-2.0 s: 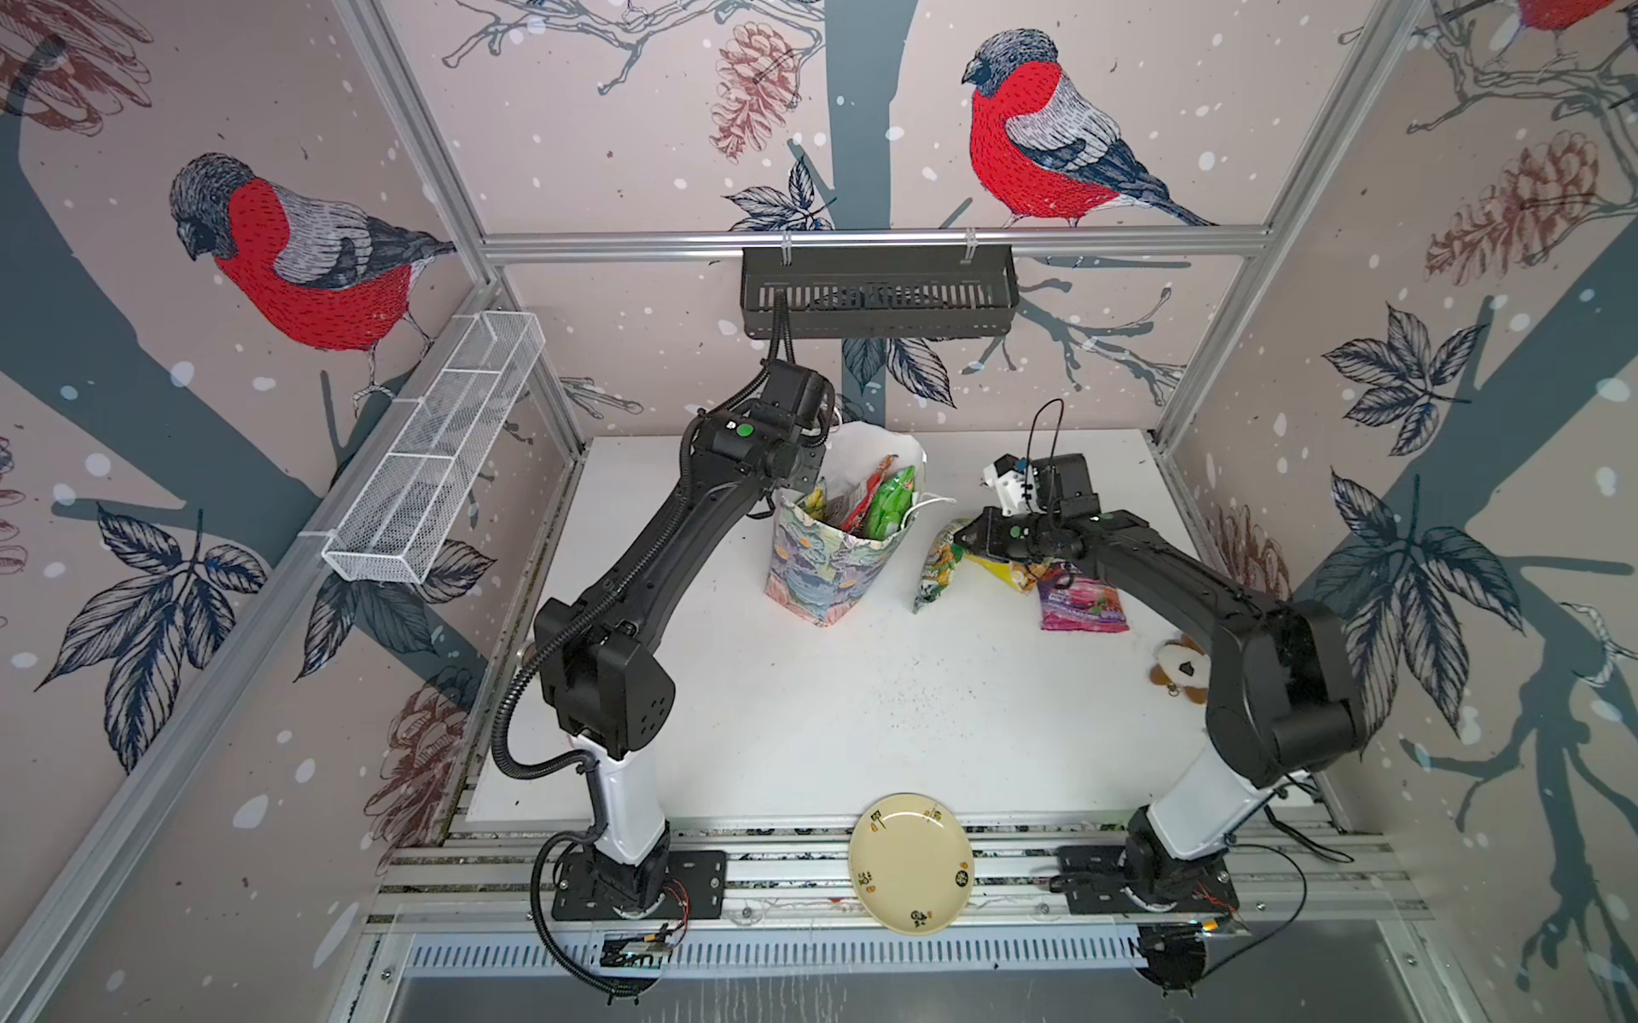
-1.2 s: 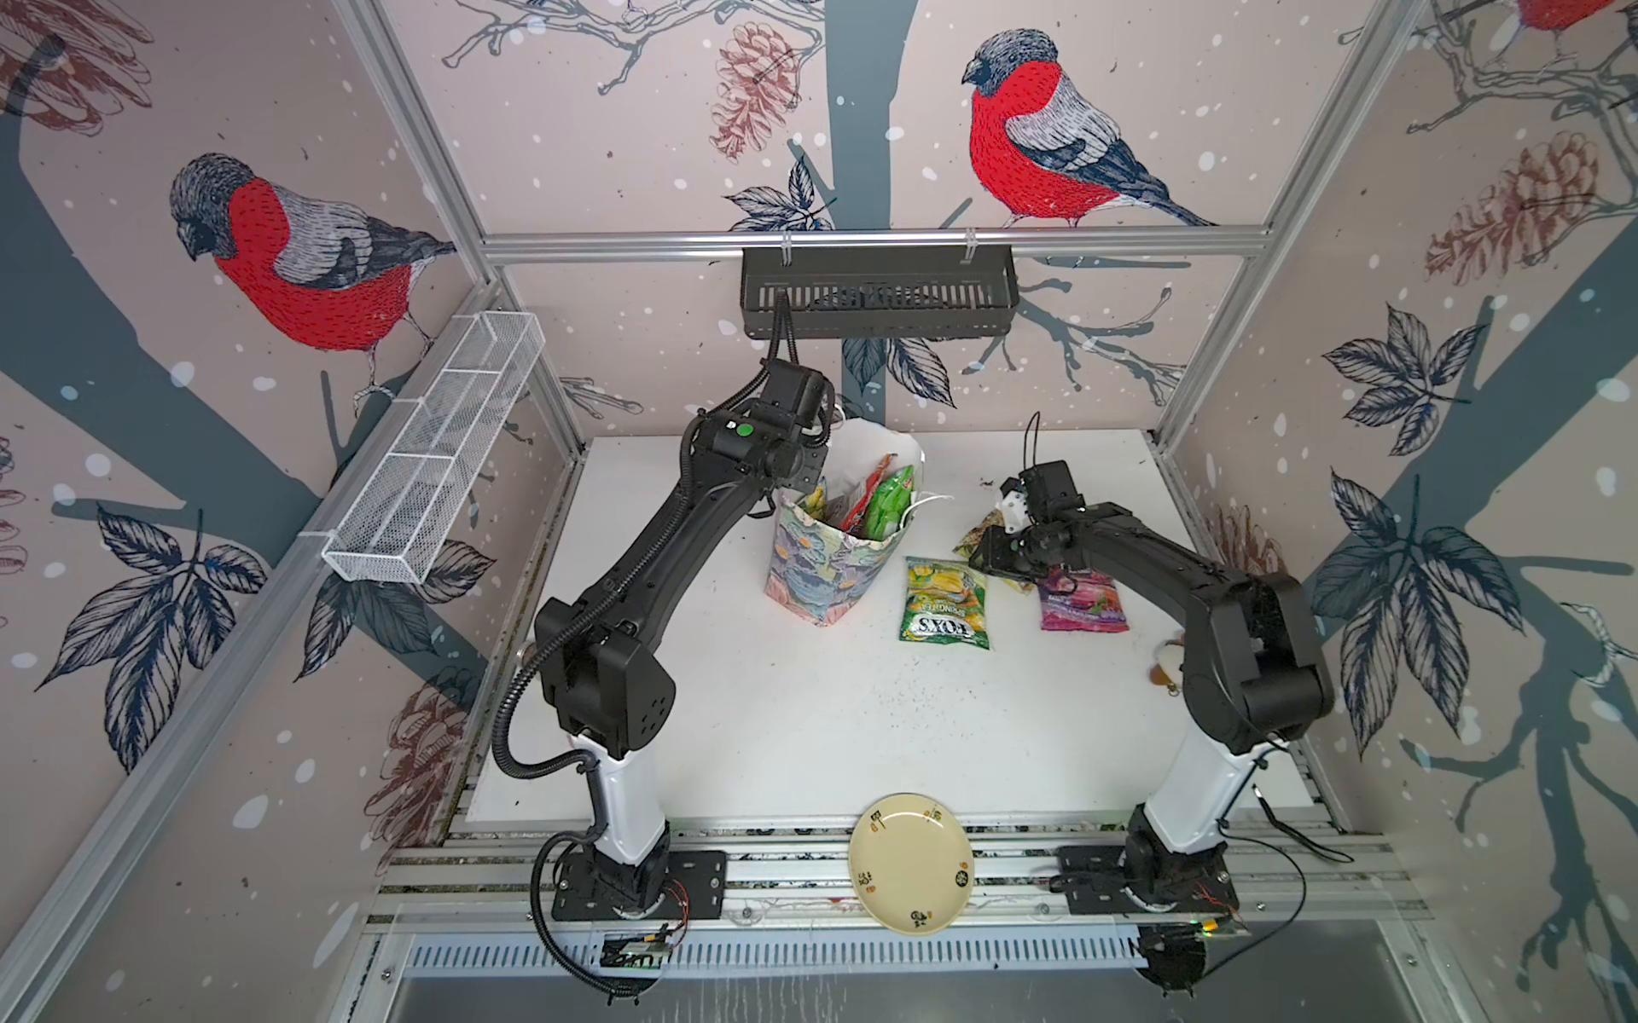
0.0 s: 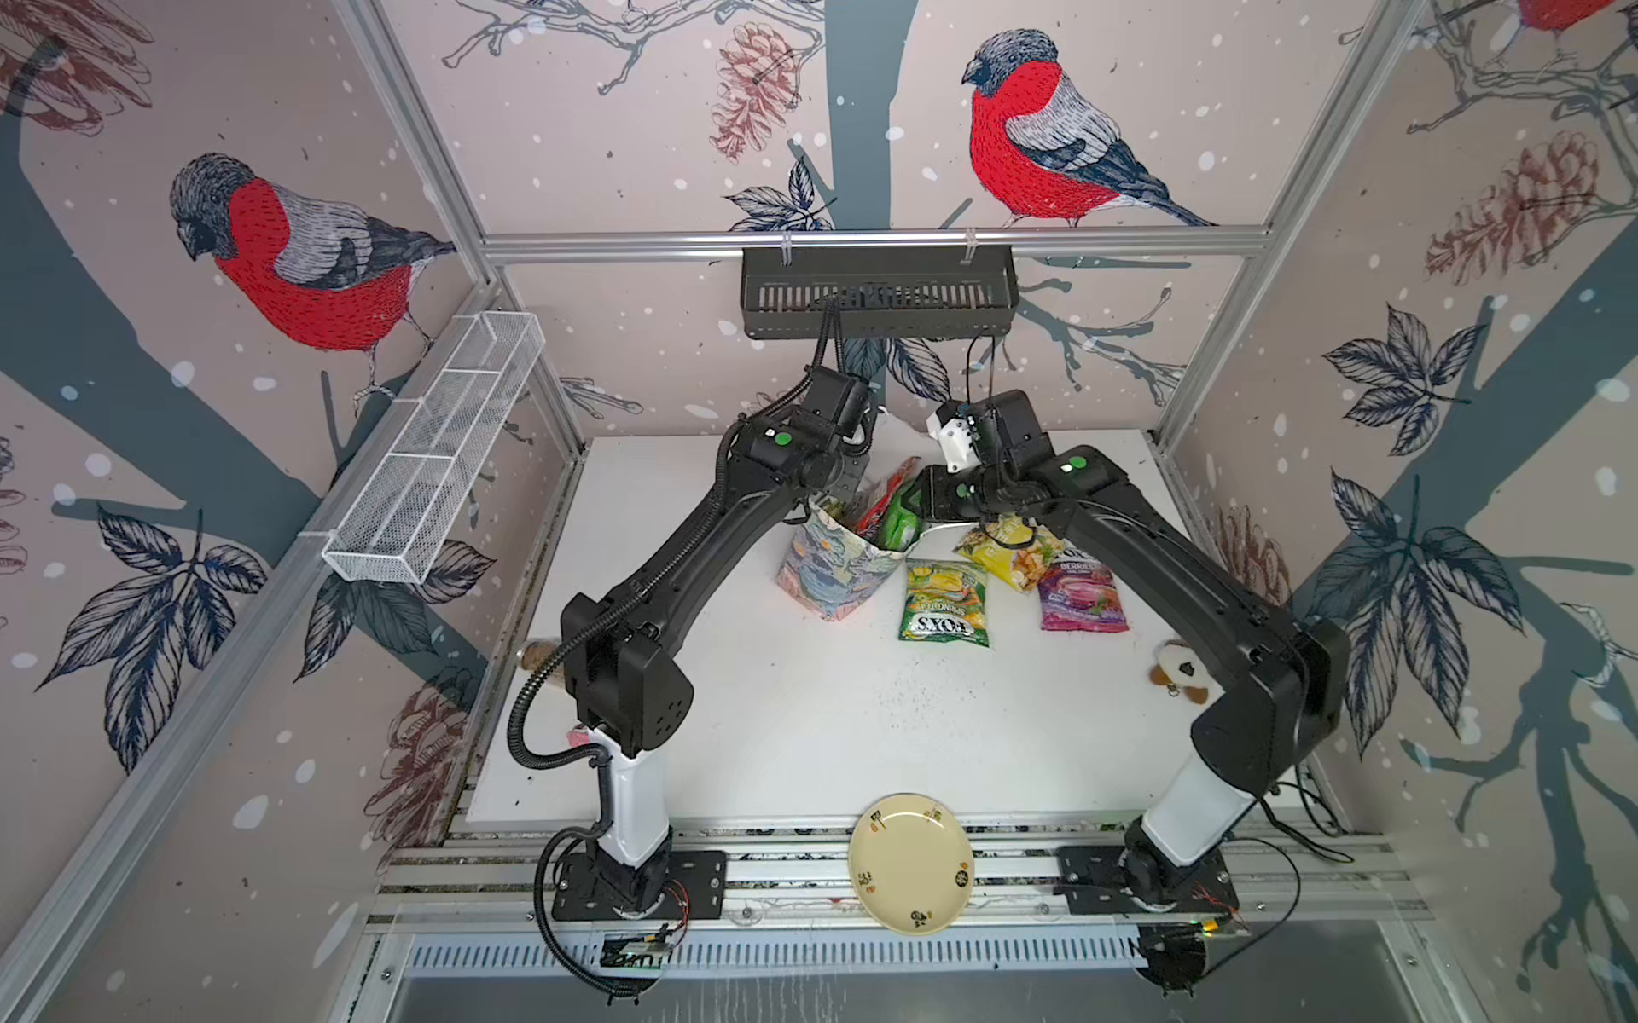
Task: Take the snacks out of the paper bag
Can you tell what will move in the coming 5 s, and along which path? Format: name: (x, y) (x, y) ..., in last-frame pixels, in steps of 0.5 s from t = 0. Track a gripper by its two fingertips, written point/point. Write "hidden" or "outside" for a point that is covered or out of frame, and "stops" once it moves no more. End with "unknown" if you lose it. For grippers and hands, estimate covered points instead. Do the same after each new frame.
red chip bag: (880, 509) (891, 517) (893, 517) (893, 517) (890, 517) (889, 517) (888, 516) (890, 512) (893, 503) (882, 490) (870, 471)
robot's left gripper: (832, 463)/(833, 463) (848, 463)/(849, 464) (855, 464)/(856, 465) (857, 467)/(858, 468) (856, 468)/(857, 468) (856, 469)/(857, 469) (852, 468)/(853, 468) (843, 469)/(845, 469) (817, 467)/(818, 468) (807, 463)/(808, 463) (784, 461)/(786, 462)
robot's right gripper: (902, 501)/(919, 502) (923, 533)/(942, 535) (929, 516)/(947, 522) (913, 495)/(931, 501) (901, 497)/(918, 503) (891, 500)/(907, 504) (899, 503)/(902, 504) (894, 496)/(894, 496) (900, 476)/(901, 476) (886, 446)/(886, 446) (878, 428)/(878, 428)

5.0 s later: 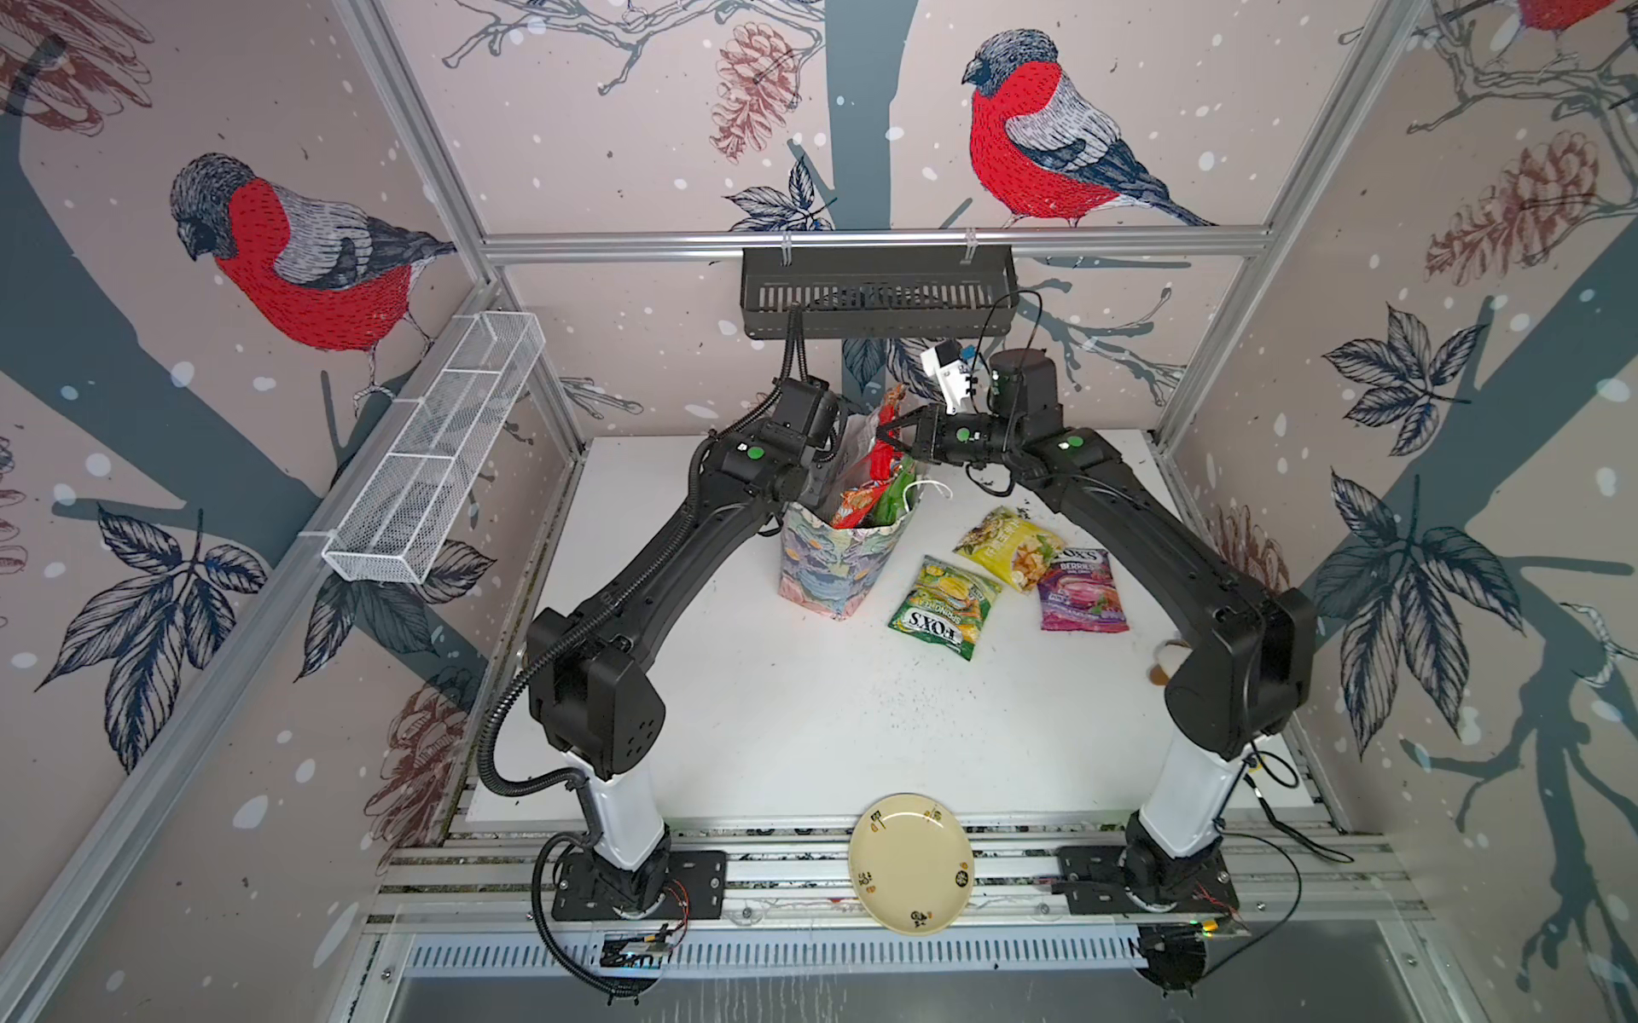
patterned paper bag: (839, 522) (829, 520) (821, 519) (814, 519) (803, 518) (791, 517) (790, 517) (791, 517) (791, 517) (797, 517) (806, 517)
red chip bag: (870, 473) (868, 445) (869, 417) (888, 399) (922, 415) (956, 455) (956, 485) (928, 509) (911, 522) stops
green chip bag: (886, 509) (865, 507) hidden (839, 488) (834, 489) (824, 491) (824, 491) (824, 491) (826, 493) stops
robot's left gripper: (785, 461)/(787, 461) (772, 460)/(773, 460) (762, 462)/(763, 462) (753, 467)/(754, 468) (741, 464)/(742, 464) (735, 459)/(736, 460) (737, 456)/(738, 456) (738, 457)/(740, 457) (738, 456)/(739, 456) (750, 456)/(751, 456) (753, 456)/(754, 457)
robot's right gripper: (878, 430)/(879, 430) (873, 397)/(873, 398) (876, 370)/(876, 370) (895, 322)/(895, 323) (946, 318)/(947, 318) (973, 395)/(973, 395) (966, 442)/(967, 442) (936, 456)/(938, 457) (919, 474)/(927, 475) (925, 482)/(944, 483) (932, 455)/(957, 459)

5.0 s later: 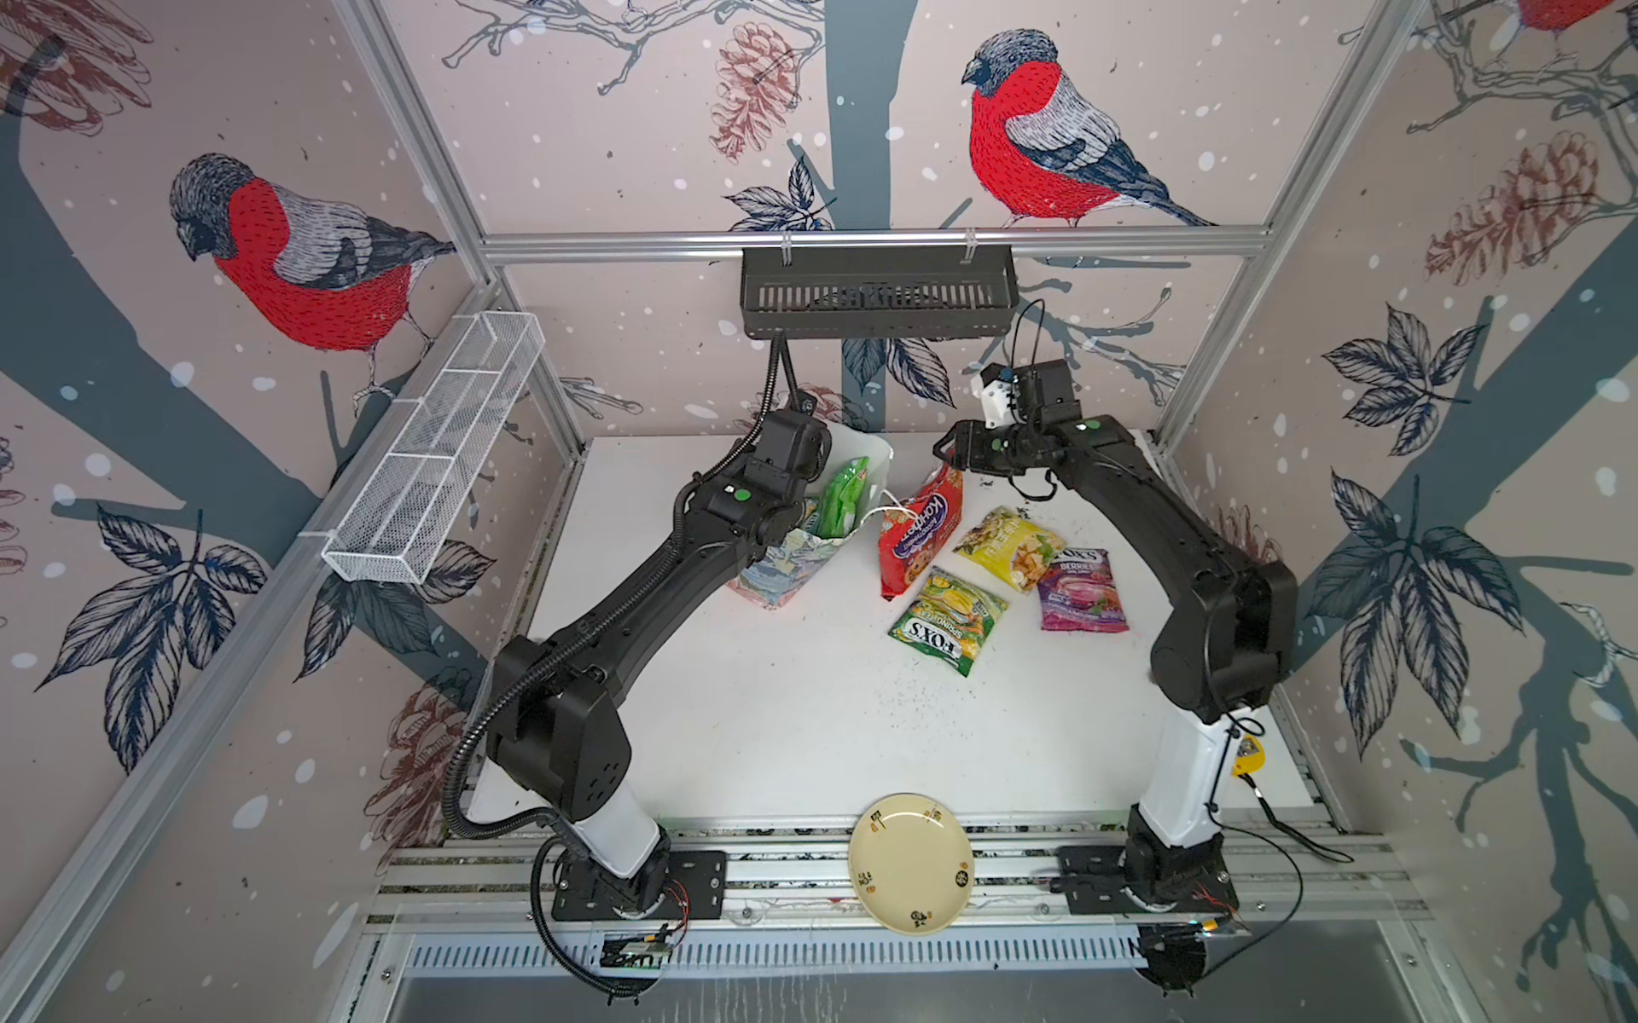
red chip bag: (919, 524) (921, 527) (921, 527) (921, 527) (921, 527) (923, 525) (927, 522) (930, 523) (950, 540) (962, 583) (964, 579)
green chip bag: (837, 501) (839, 506) (816, 529) (822, 532) (824, 544) (824, 545) (824, 545) (824, 545) (822, 542) (824, 537) (834, 524)
robot's left gripper: (753, 456)/(754, 457) (751, 452)/(753, 453) (734, 452)/(735, 453) (755, 472)/(756, 473) (774, 478)/(776, 478) (776, 477)/(778, 477) (783, 476)/(784, 476) (786, 475)/(787, 476) (787, 473)/(788, 474) (781, 477)/(782, 477) (774, 478)/(775, 478)
robot's right gripper: (933, 450)/(958, 454) (889, 450)/(901, 450) (883, 477)/(895, 478) (868, 521)/(879, 520) (838, 537)/(855, 534) (826, 547)/(847, 545) (827, 555)/(853, 554) (815, 555)/(845, 553) (822, 556)/(840, 555) (836, 545)/(836, 545) (838, 521)/(839, 521)

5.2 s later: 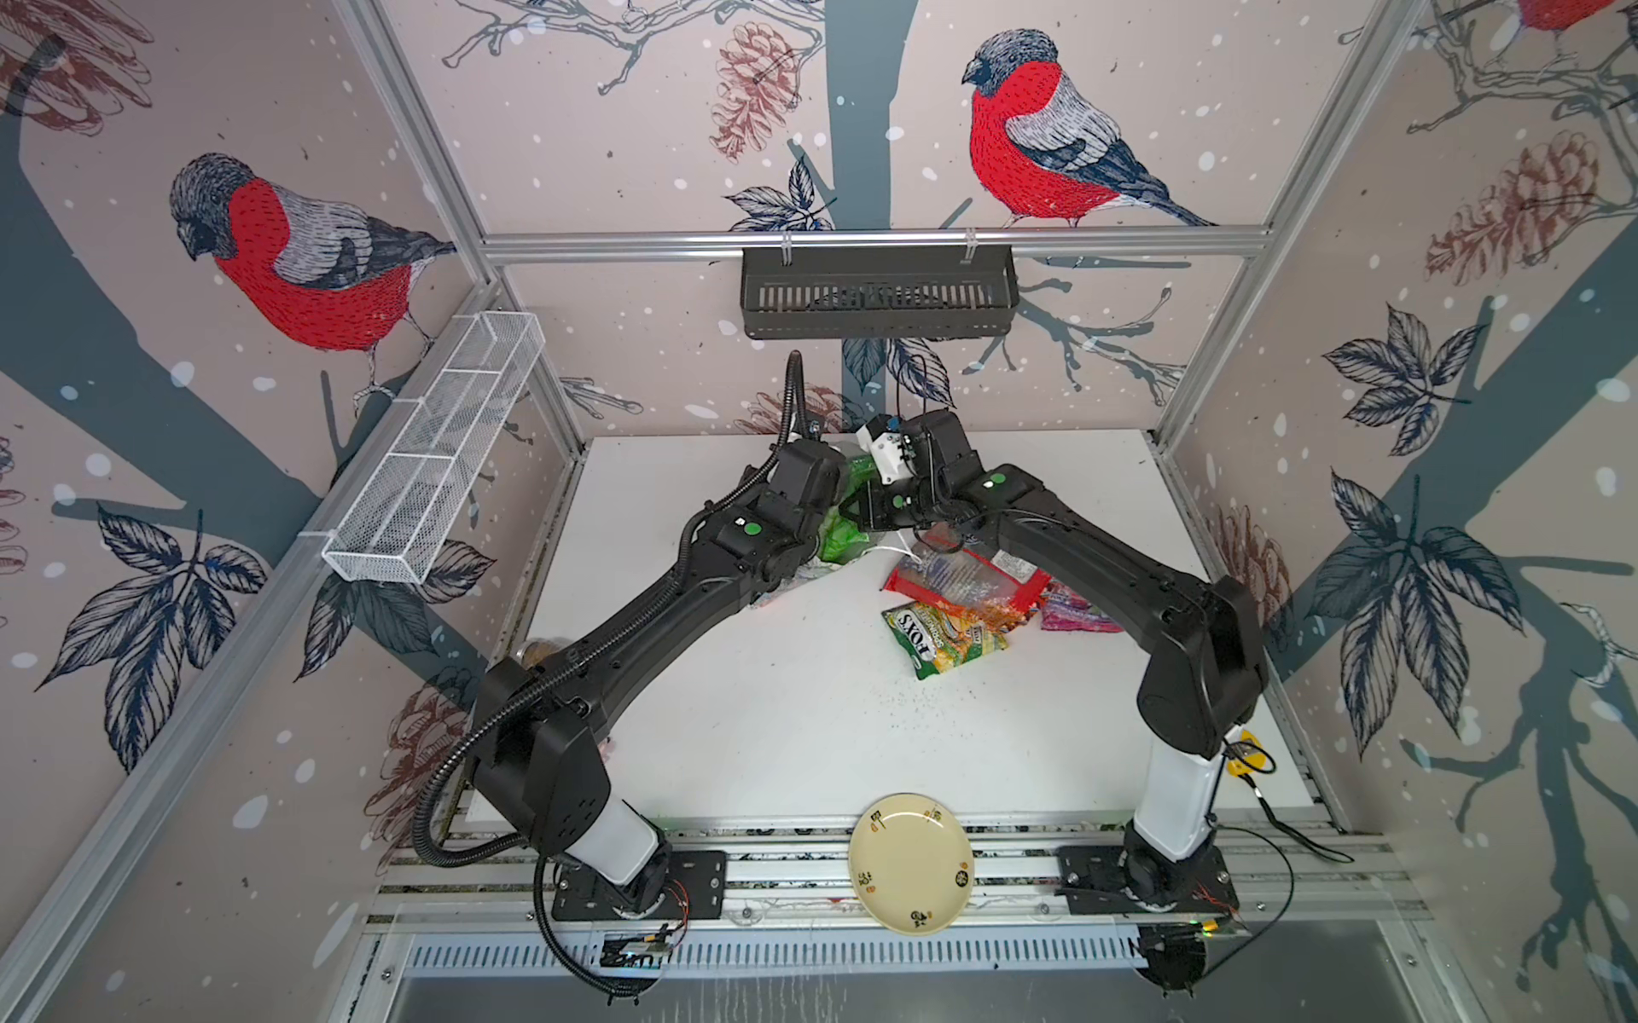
green chip bag: (839, 519) (848, 504) (856, 495) (915, 454) (971, 429) (962, 457) (930, 497) (911, 523) stops
robot's right gripper: (841, 510)/(841, 510) (847, 485)/(847, 485) (850, 482)/(851, 481) (906, 442)/(907, 442) (999, 386)/(1000, 386) (969, 442)/(969, 442) (920, 484)/(921, 484) (910, 536)/(910, 536) (908, 546)/(917, 546) (941, 514)/(964, 515) (1052, 554)/(1078, 564)

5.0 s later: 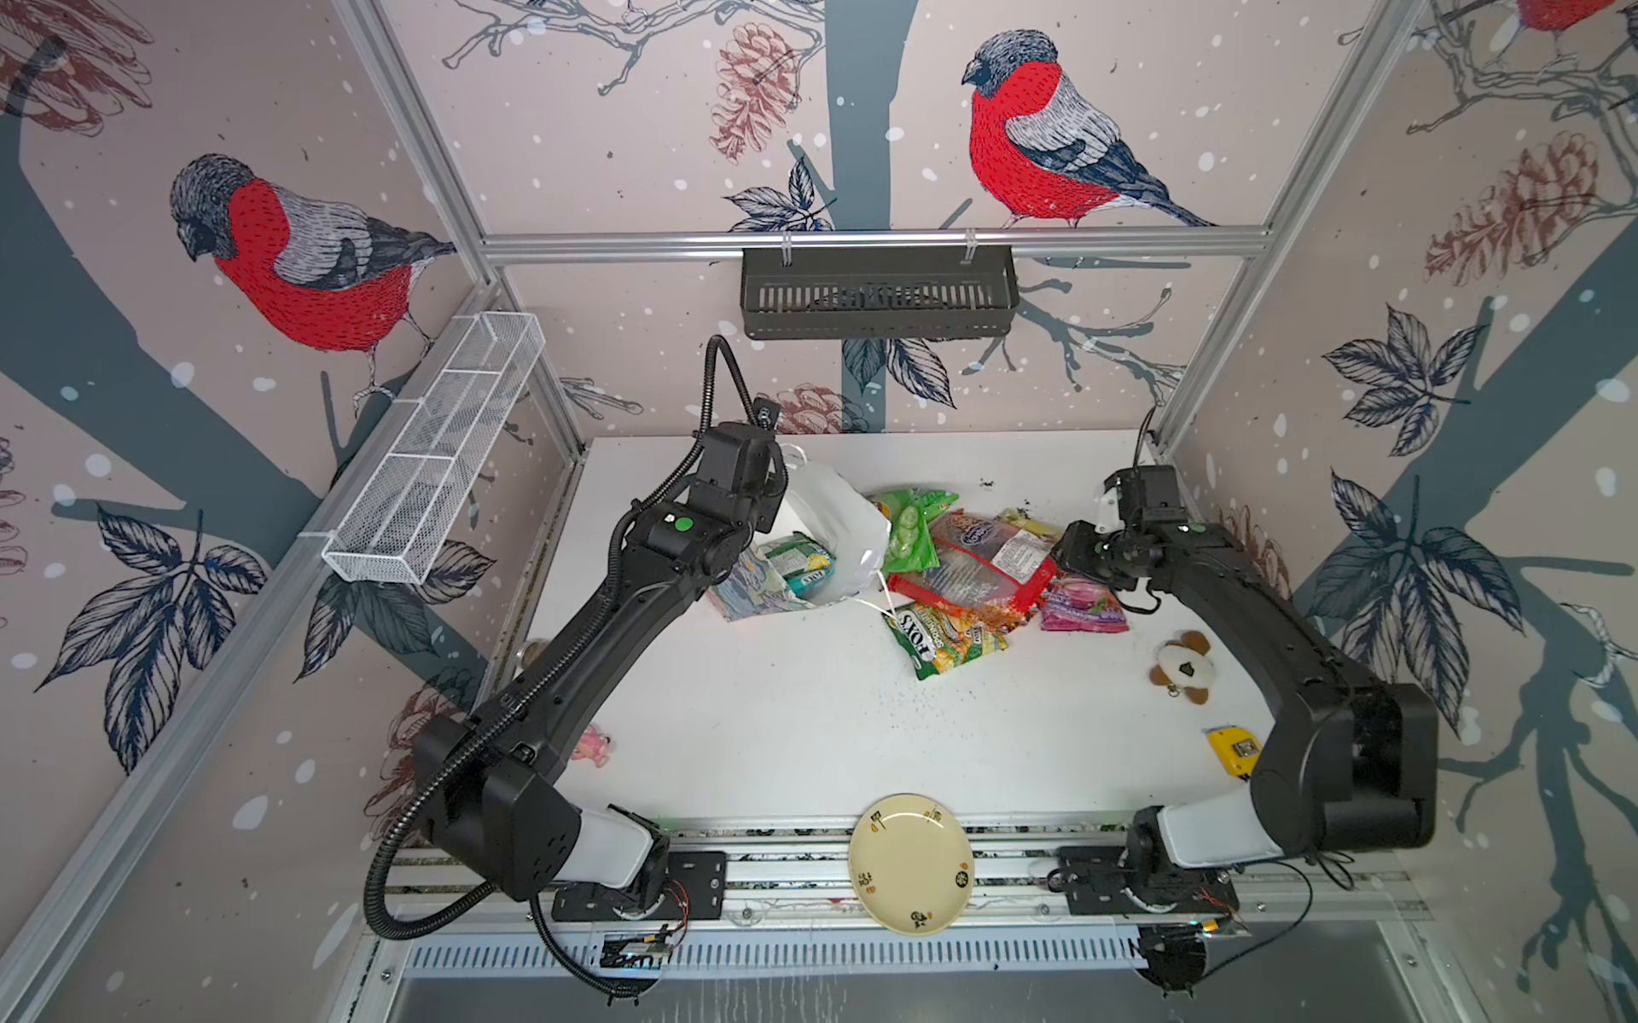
patterned paper bag: (804, 540) (800, 541) (799, 542) (799, 542) (799, 542) (803, 550) (807, 561) (814, 573) (816, 578) stops
red chip bag: (973, 568) (968, 565) (958, 548) (948, 521) stops
green chip bag: (909, 527) (905, 522) (900, 513) (895, 503) stops
robot's left gripper: (743, 471)/(744, 471) (743, 471)/(744, 472) (741, 471)/(742, 471) (741, 470)/(742, 470) (740, 469)/(742, 470) (752, 483)/(753, 484) (765, 502)/(767, 503) (797, 522)/(798, 523) (801, 533)/(803, 534) stops
robot's right gripper: (1052, 554)/(1078, 564) (1030, 575)/(1054, 589) (1012, 530)/(1017, 533) (994, 485)/(997, 487) (988, 460)/(1007, 468) (945, 457)/(964, 457) (891, 564)/(905, 561) (864, 595)/(876, 588) (848, 605)/(859, 600) (845, 627)/(858, 627) (809, 622)/(824, 625)

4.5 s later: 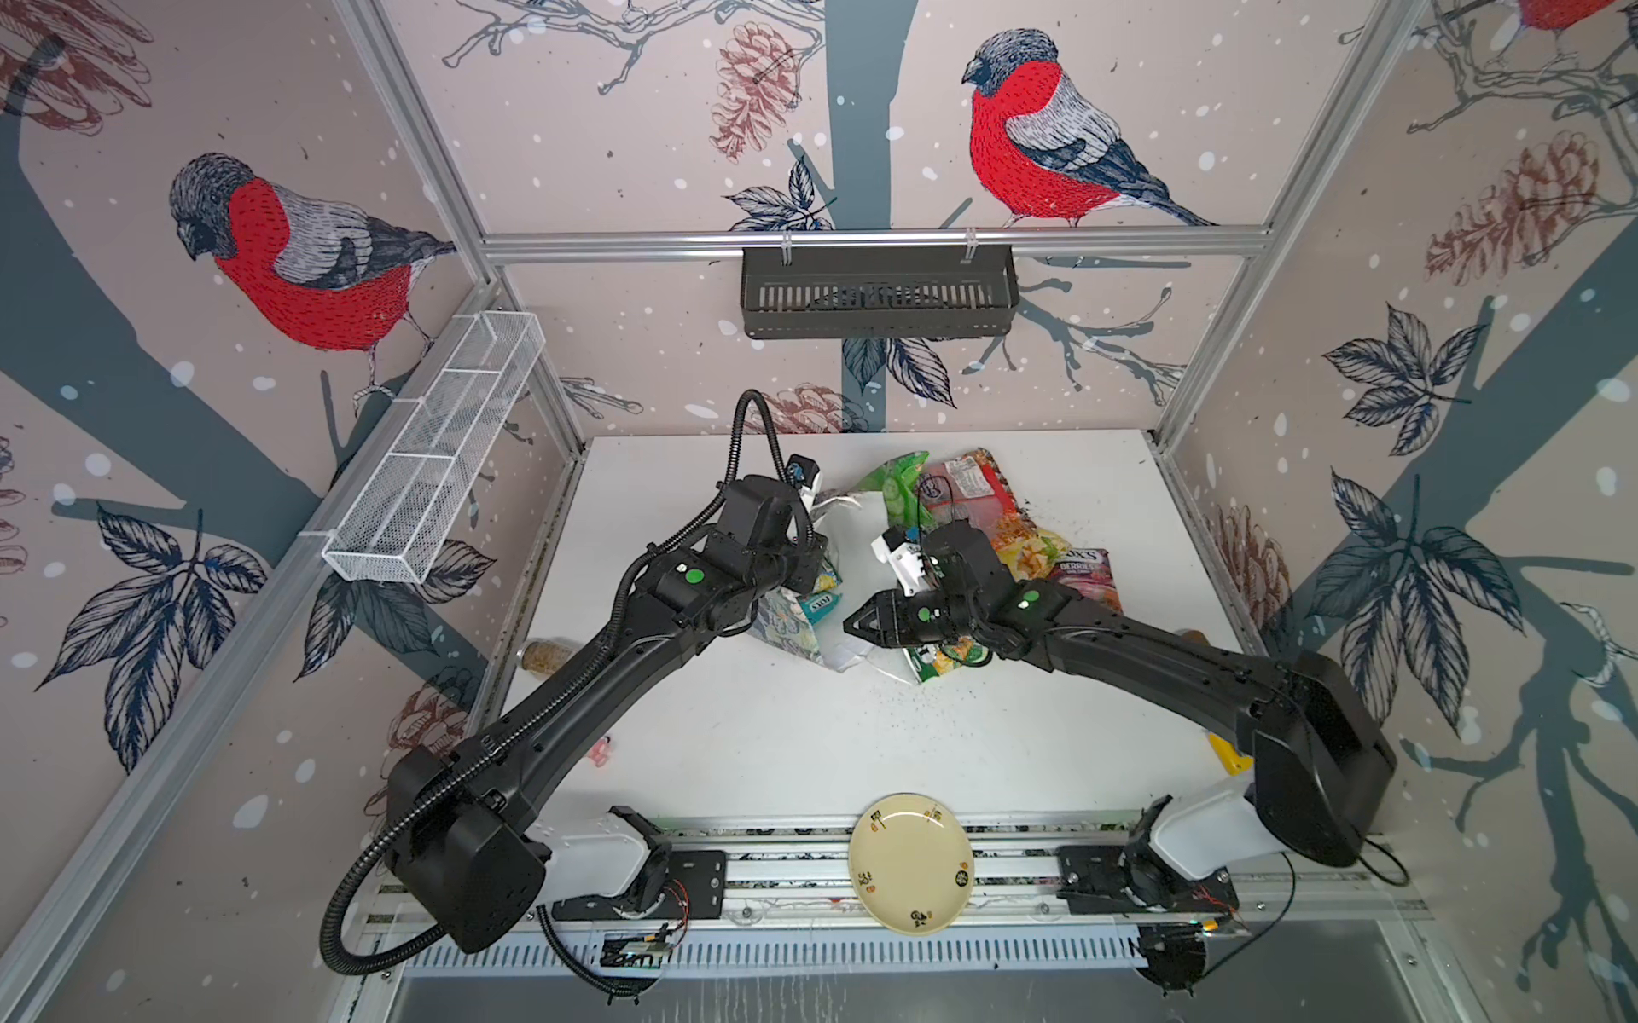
robot's right gripper: (845, 627)/(858, 627) (809, 622)/(824, 625) (790, 601)/(811, 607) (788, 607)/(811, 615) (784, 606)/(807, 613) (783, 602)/(795, 605) (799, 598)/(800, 598) (819, 579)/(819, 579) (821, 577)/(834, 580) (794, 587)/(815, 590) (781, 573)/(809, 577)

